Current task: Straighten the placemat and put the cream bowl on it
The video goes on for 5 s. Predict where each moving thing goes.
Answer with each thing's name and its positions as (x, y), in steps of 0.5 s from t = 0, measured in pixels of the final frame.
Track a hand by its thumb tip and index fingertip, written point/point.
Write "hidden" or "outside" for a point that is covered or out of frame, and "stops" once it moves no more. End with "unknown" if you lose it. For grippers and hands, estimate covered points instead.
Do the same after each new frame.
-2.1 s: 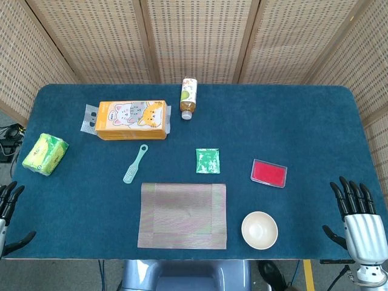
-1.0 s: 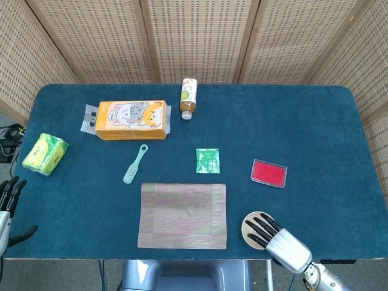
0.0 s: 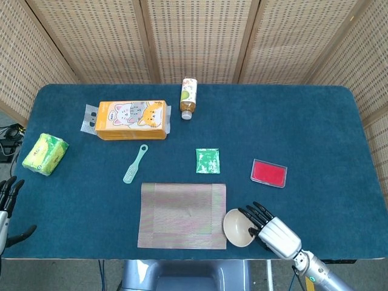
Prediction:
cream bowl: (239, 227) (262, 170) (284, 135) (283, 135) (292, 145) (290, 142) stops
left robot hand: (36, 226)/(24, 181) (37, 222)/(26, 177) (37, 216)/(25, 172) (36, 215)/(24, 170) (42, 213)/(32, 170) (90, 217)/(105, 182) (115, 237)/(134, 222) (128, 242)/(146, 233) (141, 243)/(156, 239) (145, 243)/(160, 239) (149, 243)/(163, 238)
right robot hand: (255, 239)/(249, 230) (276, 184)/(272, 177) (293, 145)/(291, 137) (290, 154)/(288, 136) (302, 166)/(300, 121) (312, 190)/(317, 147) (313, 200)/(319, 158) (315, 199)/(322, 157) stops

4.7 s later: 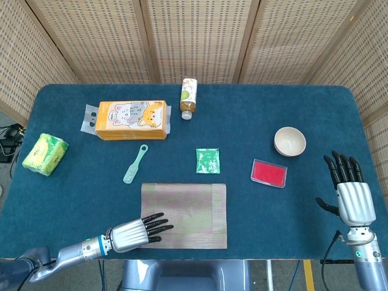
beige woven placemat: (184, 216) (186, 215) (187, 213) (187, 211) (185, 210) (169, 173) (164, 169) stops
mint green brush: (135, 164) (135, 164) (135, 164) (135, 164) (135, 164) (133, 165) (129, 167) stops
left robot hand: (146, 243)/(161, 239) (150, 243)/(164, 238) (151, 239)/(162, 234) (156, 230)/(165, 224) (156, 181)/(161, 173) (113, 133)/(115, 124) (100, 140)/(95, 105) (68, 168)/(52, 122) (55, 183)/(39, 138) (55, 186)/(40, 142) (55, 186)/(39, 141)
right robot hand: (316, 198)/(324, 156) (316, 199)/(324, 157) (316, 199)/(325, 157) (317, 199)/(326, 156) (317, 199)/(326, 156) (316, 199)/(324, 157) (307, 202)/(308, 160) (271, 204)/(254, 171) (231, 202)/(218, 187) (216, 201)/(203, 189) (209, 198)/(194, 185)

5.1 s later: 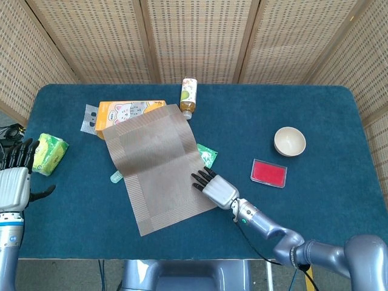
beige woven placemat: (162, 169) (162, 169) (170, 178) (203, 192) (222, 192) (226, 190) stops
left robot hand: (55, 186)/(39, 141) (55, 186)/(38, 141) (55, 186)/(39, 141) (57, 188)/(41, 143) (58, 189)/(42, 144) (61, 188)/(48, 144) (98, 190)/(107, 152) (139, 199)/(157, 178) (152, 201)/(172, 183) (158, 199)/(178, 182) (162, 196)/(180, 180)
right robot hand: (208, 197)/(193, 184) (204, 198)/(195, 190) (209, 202)/(202, 195) (241, 203)/(225, 190) (256, 187)/(236, 172) (263, 171)/(244, 154) (298, 186)/(292, 147) (308, 196)/(316, 154) stops

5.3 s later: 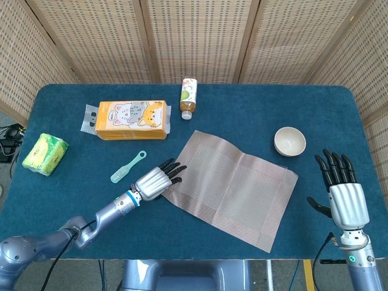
beige woven placemat: (227, 189) (229, 189) (223, 190) (205, 196) (194, 203) (191, 207) stops
left robot hand: (164, 195)/(181, 179) (169, 190)/(179, 181) (164, 192)/(171, 186) (147, 207)/(154, 201) (140, 223)/(147, 217) (140, 235)/(147, 229) (138, 235)/(159, 217) (105, 209)/(113, 176) (77, 190)/(74, 145) (69, 186)/(62, 142) (68, 185)/(62, 141)
right robot hand: (307, 198)/(316, 156) (307, 198)/(316, 156) (308, 199)/(318, 156) (307, 200)/(317, 157) (307, 200)/(317, 158) (308, 200)/(317, 158) (307, 200)/(315, 159) (305, 196)/(309, 154) (302, 185)/(300, 146) (294, 171)/(291, 141) (287, 163)/(285, 145)

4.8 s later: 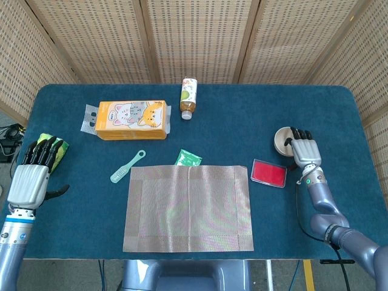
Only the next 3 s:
cream bowl: (290, 142) (287, 140) (267, 142) (210, 177) (182, 197) (182, 198) (185, 197)
right robot hand: (288, 167)/(286, 143) (284, 159)/(283, 147) (267, 162)/(264, 150) (215, 190)/(203, 175) (183, 203)/(165, 187) (191, 203)/(172, 185) (218, 200)/(196, 177)

